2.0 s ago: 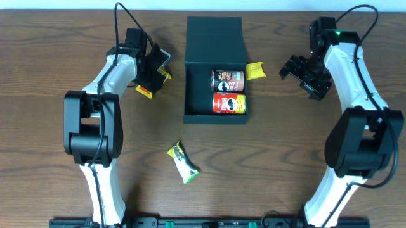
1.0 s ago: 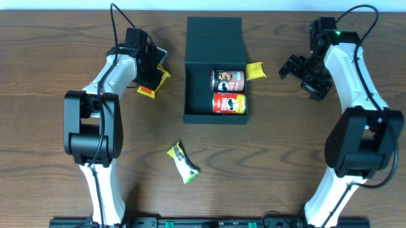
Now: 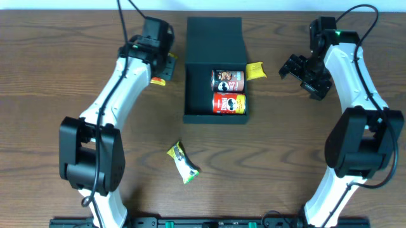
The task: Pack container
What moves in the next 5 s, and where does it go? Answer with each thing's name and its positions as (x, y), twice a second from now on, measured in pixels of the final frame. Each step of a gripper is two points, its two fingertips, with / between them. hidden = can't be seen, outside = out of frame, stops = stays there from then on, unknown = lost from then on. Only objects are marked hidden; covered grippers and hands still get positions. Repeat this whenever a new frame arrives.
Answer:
yellow and orange snack packet: (164, 70) (184, 76) (199, 83) (202, 85) (203, 89) (201, 93) (200, 97) stops
left gripper: (159, 69)/(170, 73) (179, 76)/(190, 79) (194, 82)/(206, 85) (197, 84)/(209, 87) (197, 87)/(208, 89) (192, 89)/(207, 92) (188, 91)/(205, 95) (182, 109)/(205, 108) (173, 151)/(207, 135) (166, 182)/(208, 162) (163, 168)/(199, 187)
right gripper: (282, 78)/(312, 98) (282, 78)/(312, 98) (282, 79)/(313, 98) (282, 79)/(313, 99) (282, 80)/(313, 99) (282, 80)/(313, 100) (282, 81)/(313, 100) (282, 82)/(313, 101) (283, 84)/(315, 102) (284, 86)/(316, 104) (284, 88)/(317, 105)

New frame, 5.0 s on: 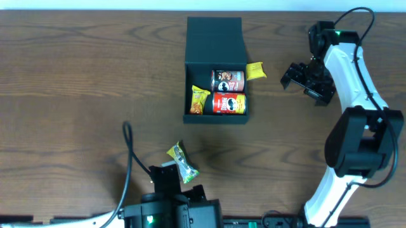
green and white snack packet: (183, 162) (183, 162) (183, 162) (183, 162) (183, 162) (183, 162) (183, 162) (182, 162) (182, 162) (185, 156) (185, 149)
left gripper: (163, 168)/(199, 187) (152, 167)/(192, 173) (160, 158)/(195, 161) (166, 193)/(204, 164) (165, 188)/(205, 163) (164, 186)/(204, 162) (167, 183)/(201, 162) (172, 176)/(196, 162) (178, 170)/(190, 163) (180, 163)/(192, 158) (179, 155)/(192, 151)

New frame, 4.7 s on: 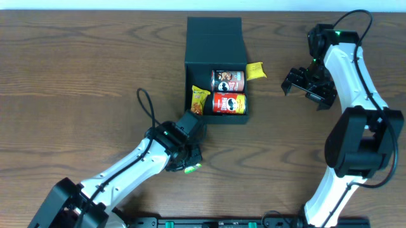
green and white snack packet: (187, 153) (183, 145) (181, 135) (180, 129) hidden hidden hidden hidden hidden hidden hidden
left gripper: (181, 160)/(193, 155) (178, 151)/(191, 148) (176, 140)/(190, 138) (177, 127)/(190, 126) (180, 110)/(192, 111) (187, 97)/(198, 99) (194, 90)/(205, 93) (196, 90)/(207, 93) (196, 89)/(208, 92) (196, 85)/(213, 89) (197, 80)/(217, 86)
right gripper: (285, 94)/(318, 110) (285, 94)/(318, 109) (285, 93)/(318, 108) (285, 91)/(317, 107) (285, 88)/(317, 104) (284, 85)/(317, 102) (284, 84)/(317, 101) (284, 84)/(317, 101) (284, 84)/(316, 100) (283, 81)/(315, 97) (282, 79)/(313, 94)

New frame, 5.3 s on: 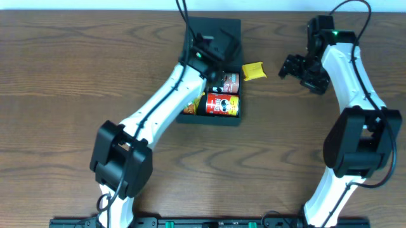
yellow and orange snack packet: (193, 101) (193, 101) (193, 101) (201, 102) (208, 103) stops
green and white snack packet: hidden hidden (187, 93) (194, 94) (200, 95) stops
small yellow packet: (254, 71) (254, 71) (254, 71) (258, 70) stops
dark box with hinged lid: (211, 71) (211, 71) (211, 71) (216, 71) (222, 72) stops
brown Pringles can: (223, 82) (223, 82) (223, 82) (229, 82) (235, 82) stops
red Pringles can: (223, 104) (223, 104) (223, 104) (230, 104) (236, 104) stops
left gripper: (197, 78)/(219, 84) (169, 74)/(195, 73) (141, 71)/(171, 61) (143, 79)/(175, 71) (146, 87)/(179, 80) (138, 83)/(171, 77) (138, 72)/(167, 67) stops
right gripper: (281, 77)/(313, 92) (273, 71)/(304, 89) (265, 65)/(296, 86) (265, 62)/(295, 84) (265, 59)/(294, 81) (260, 55)/(284, 81) (254, 50)/(270, 81) (254, 55)/(268, 79) (255, 60)/(265, 77) (255, 64)/(263, 75) (257, 61)/(266, 72)

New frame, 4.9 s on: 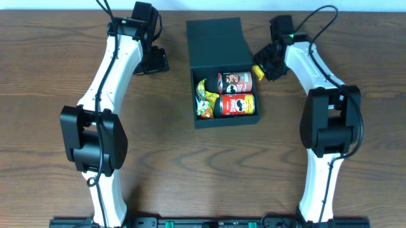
small yellow packet: (261, 71) (262, 63) (262, 68) (255, 66) (238, 76) (216, 86) (211, 88) stops
left gripper: (138, 72)/(167, 67) (138, 72)/(167, 67) (138, 73)/(167, 68) (138, 73)/(167, 68) (138, 73)/(167, 68) (138, 73)/(167, 68) (145, 69)/(168, 64) (154, 63)/(169, 57) (164, 59)/(172, 53) (176, 59)/(180, 55) (187, 59)/(189, 56)
right gripper: (256, 63)/(265, 73) (259, 56)/(270, 66) (256, 61)/(269, 68) (249, 60)/(262, 65) (232, 70)/(245, 73) (211, 79)/(223, 80) (222, 70)/(233, 73) (241, 57)/(251, 62) (256, 47)/(264, 53) (255, 49)/(260, 53) (252, 50)/(255, 53)

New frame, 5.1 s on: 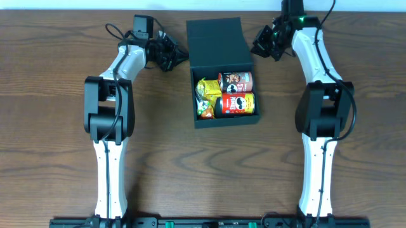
dark box with hinged lid: (222, 73) (221, 68) (220, 63) (225, 63) (226, 64) (226, 64) (226, 64) (225, 64) (225, 68) (222, 87) (219, 101)
red Pringles can: (238, 103) (235, 102) (232, 105) (235, 109) (234, 110) (231, 111) (230, 111) (230, 111) (230, 111) (230, 111) hidden
left gripper: (189, 58)/(190, 56) (189, 49)/(190, 46) (190, 43)/(191, 40) (195, 37)/(195, 34) (196, 31)/(196, 28) (197, 31)/(197, 28) (198, 31)/(198, 29) (199, 32)/(199, 30) (200, 33)/(200, 30) (200, 29)/(200, 27) (195, 22)/(195, 19)
right gripper: (251, 50)/(253, 53) (249, 46)/(250, 48) (249, 43)/(250, 45) (259, 39)/(259, 41) (258, 39)/(258, 41) (257, 39)/(257, 41) (257, 38)/(257, 40) (257, 36)/(257, 38) (260, 35)/(261, 38) (254, 40)/(255, 43) (252, 34)/(253, 37)

